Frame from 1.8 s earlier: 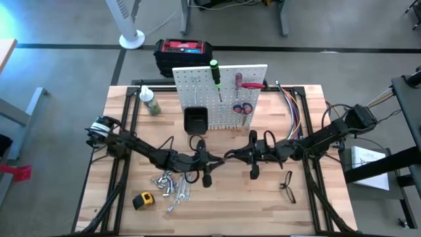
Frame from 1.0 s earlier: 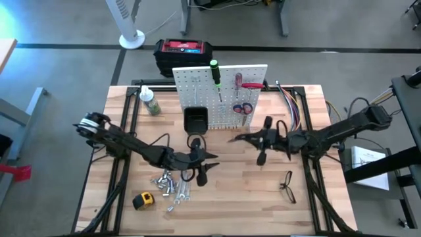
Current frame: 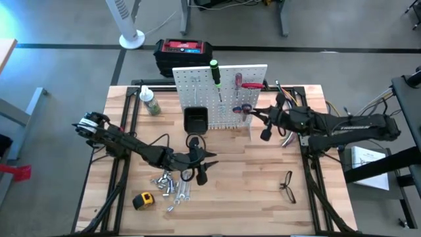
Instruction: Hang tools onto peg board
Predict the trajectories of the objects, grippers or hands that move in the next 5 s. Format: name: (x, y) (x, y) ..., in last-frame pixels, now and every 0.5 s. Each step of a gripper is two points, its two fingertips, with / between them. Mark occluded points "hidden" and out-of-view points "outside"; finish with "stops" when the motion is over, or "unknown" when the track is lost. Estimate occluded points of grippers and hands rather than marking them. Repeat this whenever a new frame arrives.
robot's left gripper: (217, 156)/(218, 161) (217, 156)/(218, 161) (216, 156)/(218, 161) (216, 156)/(218, 161) (216, 156)/(217, 162) (215, 155)/(217, 161) (215, 155)/(217, 161) (214, 152)/(216, 157) (213, 151)/(215, 156) (211, 154)/(212, 160) (206, 152)/(208, 157)
robot's right gripper: (252, 111)/(252, 110) (246, 109)/(247, 109) (246, 111)/(248, 106) (254, 106)/(258, 99) (264, 102)/(266, 99) (256, 104)/(256, 104) (251, 106)/(251, 106) (251, 109)/(252, 106) (249, 107)/(252, 104) (240, 123)/(240, 123) (229, 122)/(229, 122)

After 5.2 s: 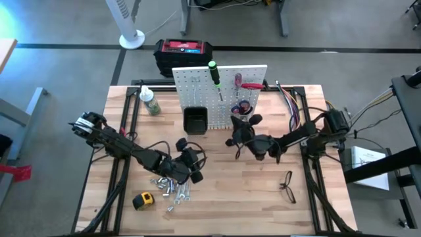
robot's left gripper: (204, 152)/(207, 157) (201, 152)/(204, 157) (200, 153)/(203, 158) (200, 153)/(203, 158) (202, 148)/(205, 152) (209, 146)/(212, 151) (206, 149)/(209, 154) (196, 154)/(199, 158) (194, 156)/(196, 160) (188, 172)/(189, 176) (179, 168)/(181, 173)
robot's right gripper: (231, 116)/(231, 116) (235, 109)/(235, 109) (237, 114)/(237, 114) (245, 127)/(245, 127) (243, 147)/(243, 147) (245, 148)/(245, 148) (240, 148)/(240, 148) (229, 152)/(229, 152) (228, 155)/(228, 155) stops

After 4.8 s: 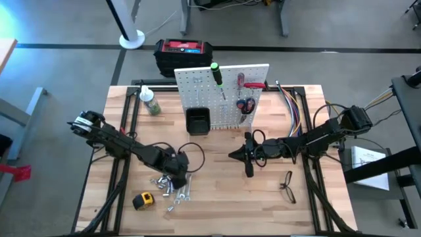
large silver wrench: (179, 189) (179, 189) (179, 187) (185, 178) (199, 160) (208, 151) (213, 148) (215, 147) (218, 147) stops
robot's left gripper: (181, 168)/(183, 173) (180, 169)/(182, 173) (179, 171)/(180, 175) (187, 168)/(187, 168) (201, 143)/(202, 143) (211, 139)/(211, 139) (211, 133)/(211, 133) (214, 134)/(214, 134) (217, 133)/(217, 133) (219, 134)/(219, 134) (209, 143)/(211, 148)
robot's right gripper: (228, 155)/(228, 155) (228, 155)/(228, 155) (228, 154)/(228, 154) (227, 153)/(227, 153) (226, 156)/(226, 155) (221, 155)/(221, 145) (220, 155)/(220, 147) (217, 150)/(217, 143) (216, 147)/(216, 142) (217, 144)/(217, 144) (217, 147)/(217, 147)

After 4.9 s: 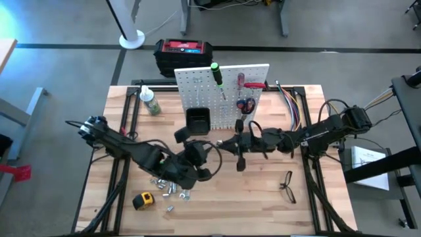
large silver wrench: (219, 146) (220, 149) (221, 150) (223, 152) (222, 151) (218, 148) (216, 147) (215, 146) (198, 130) (199, 120) (199, 117)
robot's left gripper: (210, 142)/(212, 145) (214, 148)/(218, 158) (223, 153)/(225, 160) (214, 146)/(214, 146) (203, 149)/(203, 149) (213, 151)/(214, 154) (219, 146)/(220, 152) (218, 150)/(218, 150) (204, 134)/(204, 134) (205, 124)/(205, 124) (205, 121)/(205, 121)
robot's right gripper: (217, 146)/(217, 146) (218, 148)/(218, 148) (218, 152)/(218, 152) (219, 154)/(219, 154) (220, 151)/(220, 151) (214, 147)/(214, 147) (212, 149)/(212, 149) (213, 149)/(213, 148) (226, 147)/(226, 138) (224, 149)/(224, 140) (224, 149)/(223, 140)

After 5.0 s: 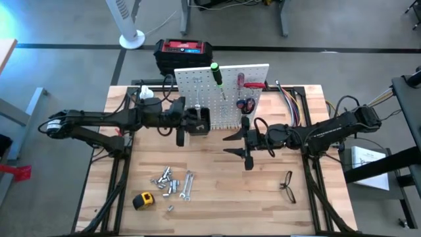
large silver wrench: (199, 117) (197, 108) (196, 102) stops
robot's left gripper: (205, 121)/(205, 121) (203, 107)/(204, 111) (201, 109)/(203, 115) (192, 109)/(194, 115) (179, 123)/(181, 130) (175, 157)/(178, 162) (180, 170)/(184, 174) (184, 175)/(189, 180) (183, 175)/(187, 179) (185, 173)/(186, 173) (195, 165)/(195, 165)

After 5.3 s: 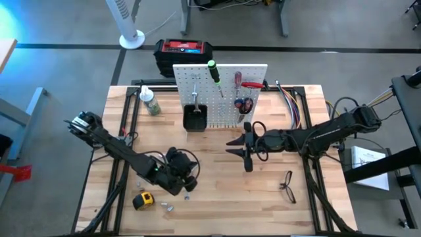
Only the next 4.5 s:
large chrome socket: hidden hidden (175, 144) (176, 141) (178, 137) (180, 132) stops
robot's left gripper: (197, 163)/(197, 163) (189, 167)/(189, 167) (193, 167)/(193, 167) (200, 170)/(200, 170) (199, 168)/(199, 168) stops
robot's right gripper: (226, 150)/(226, 145) (212, 159)/(213, 153) (208, 162)/(208, 157) (206, 170)/(205, 164) (211, 169)/(210, 165) (210, 170)/(208, 164) (208, 171)/(206, 165) (207, 171)/(205, 165) (208, 169)/(208, 167) (211, 166)/(211, 166)

